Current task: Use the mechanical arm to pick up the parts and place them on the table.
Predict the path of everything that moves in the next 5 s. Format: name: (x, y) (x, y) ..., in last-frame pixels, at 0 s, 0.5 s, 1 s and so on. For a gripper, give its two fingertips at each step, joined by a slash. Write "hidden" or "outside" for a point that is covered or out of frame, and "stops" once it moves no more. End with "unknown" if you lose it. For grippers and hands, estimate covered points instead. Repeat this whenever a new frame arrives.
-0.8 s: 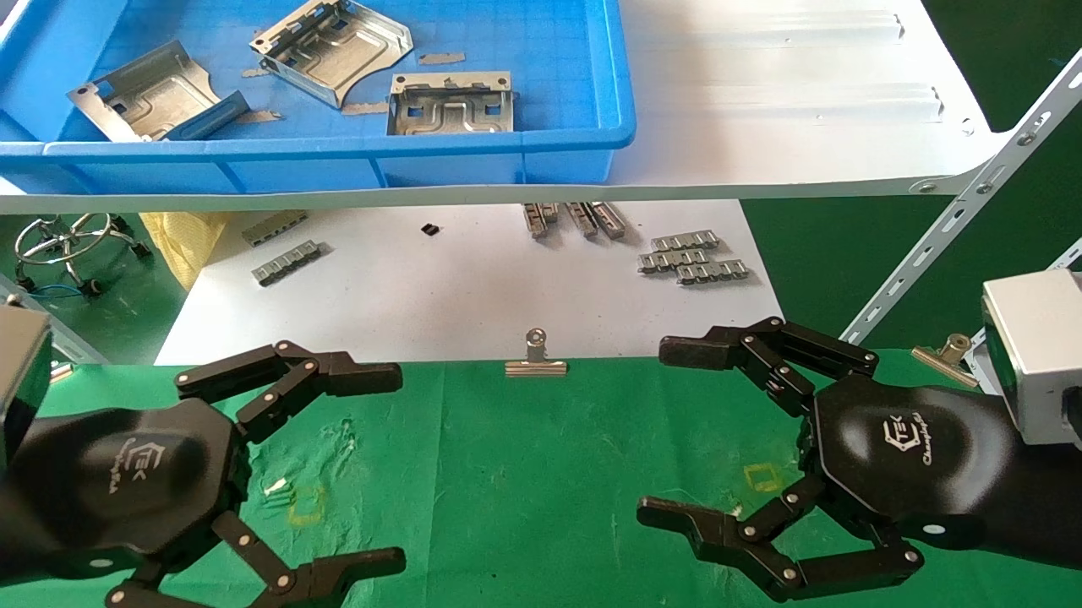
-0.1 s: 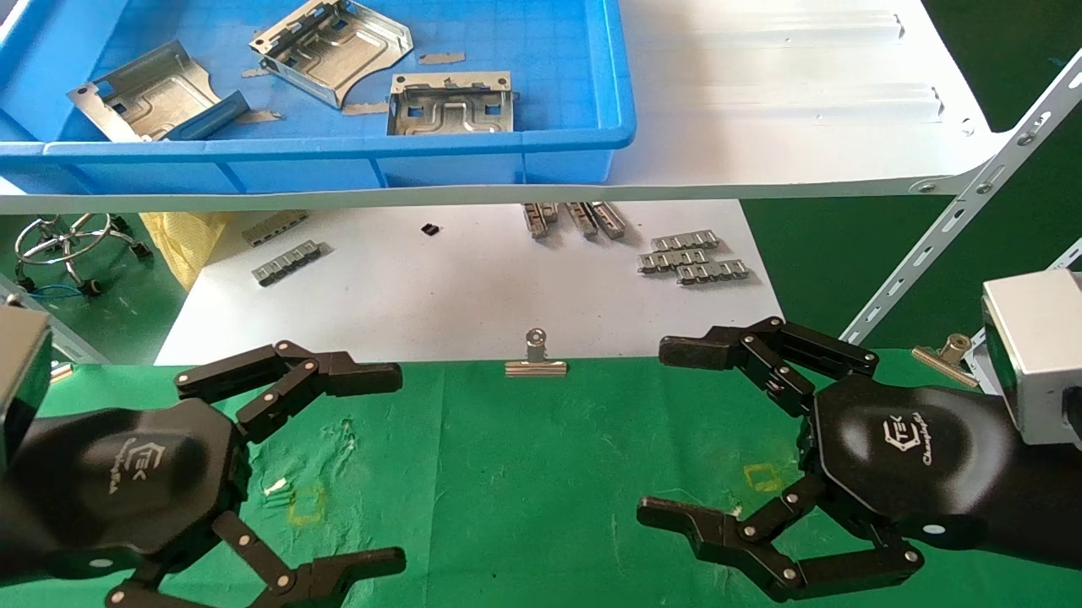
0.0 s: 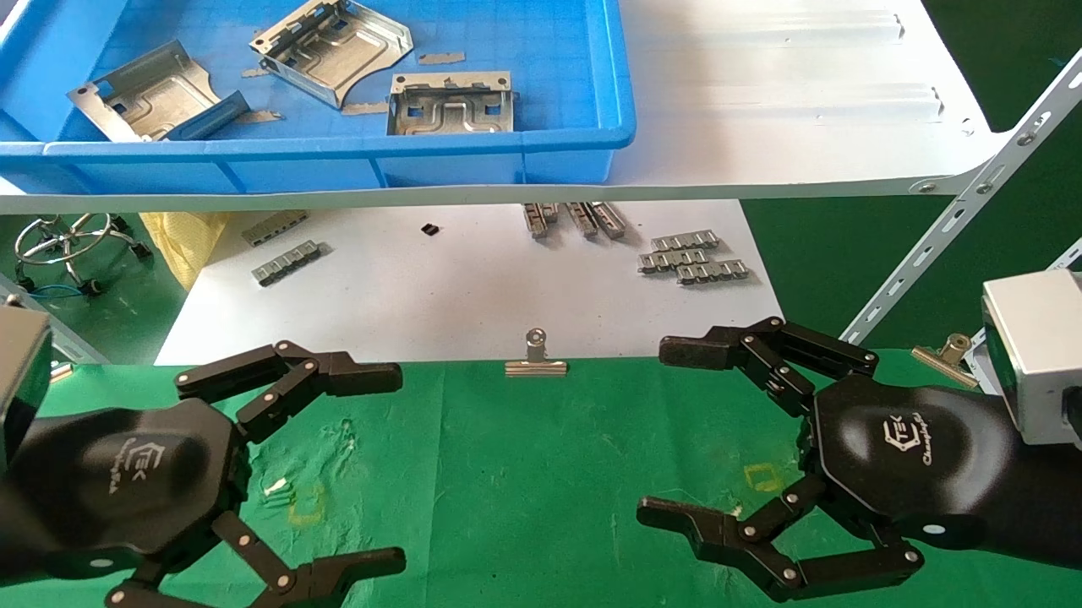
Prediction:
stamped metal bracket: (333, 49) (333, 49) (333, 49) (333, 49) (333, 49) (333, 49) (333, 49) (333, 49) (333, 49) (333, 49) (356, 57)
left gripper: (401, 377)/(404, 559) (401, 377)/(404, 559) (401, 377)/(404, 559) (401, 377)/(404, 559) (401, 377)/(404, 559) (403, 369)/(407, 550) (401, 310)/(413, 476) (344, 171)/(380, 283) (287, 33)/(348, 89) (295, 18)/(329, 47) (332, 25)/(342, 42)
right gripper: (661, 350)/(639, 510) (661, 350)/(639, 510) (653, 355)/(632, 500) (634, 377)/(617, 464) (627, 395)/(619, 442) (622, 410)/(620, 424) (622, 409)/(620, 425) (624, 402)/(618, 433) (625, 395)/(616, 441) (640, 372)/(623, 473) (653, 355)/(631, 500)

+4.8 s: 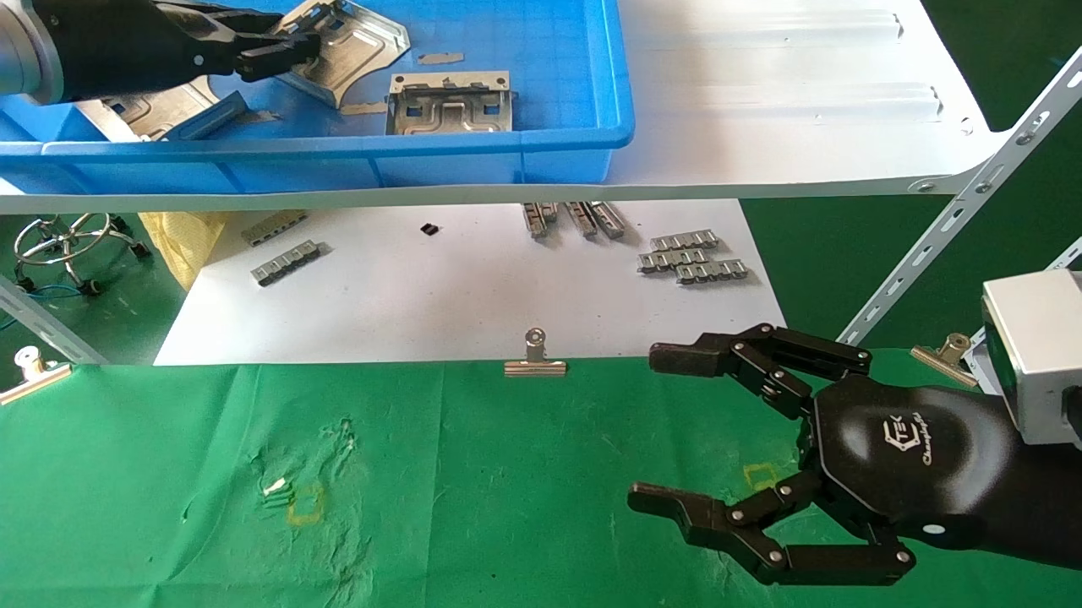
stamped metal bracket: (333, 49) (390, 70) (424, 128) (363, 335) (303, 542) (301, 529) (300, 515) stops
left gripper: (309, 27)/(320, 44) (366, 21)/(375, 40) (403, 58)/(410, 79) (361, 266)/(363, 289) (320, 473)/(316, 498) (309, 433)/(313, 484) (298, 393)/(309, 470) (309, 370)/(323, 466) (335, 358)/(350, 470) (360, 352)/(374, 481) (384, 360)/(394, 516)

